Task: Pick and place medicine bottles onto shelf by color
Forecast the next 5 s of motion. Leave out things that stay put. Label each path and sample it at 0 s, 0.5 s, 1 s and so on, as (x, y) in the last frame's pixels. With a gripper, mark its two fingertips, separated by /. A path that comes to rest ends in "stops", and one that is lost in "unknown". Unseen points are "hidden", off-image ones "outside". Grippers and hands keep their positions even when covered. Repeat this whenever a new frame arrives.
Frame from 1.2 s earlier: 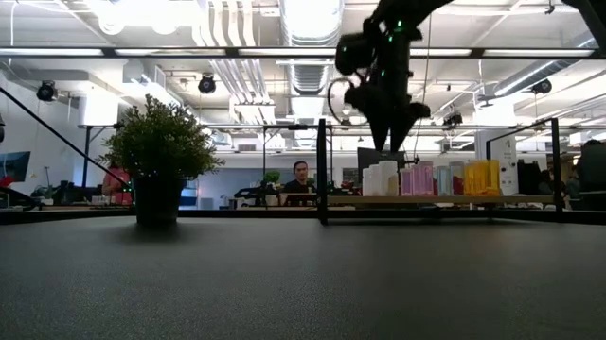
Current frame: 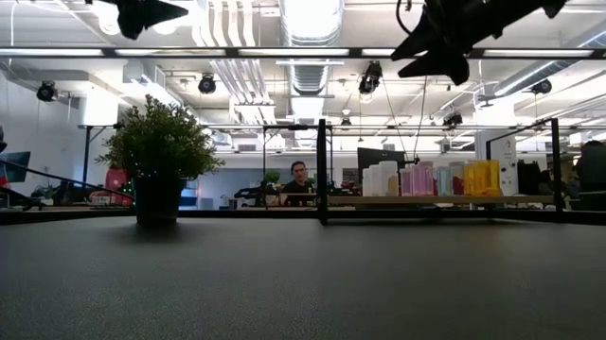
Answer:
left gripper: (183, 0)/(188, 11) (184, 18)/(190, 37) (185, 37)/(191, 63) (184, 48)/(190, 74) (193, 73)/(198, 95) (187, 64)/(193, 88) (182, 56)/(188, 80) (162, 26)/(174, 52) (129, 3)/(147, 16) (121, 0)/(140, 8) (126, 0)/(144, 13)
right gripper: (391, 58)/(398, 75) (396, 76)/(401, 94) (401, 94)/(403, 113) (419, 78)/(417, 103) (430, 106)/(429, 128) (432, 99)/(431, 123) (434, 93)/(433, 118) (446, 60)/(441, 90) (483, 9)/(472, 31) (505, 0)/(489, 10) (505, 0)/(489, 10)

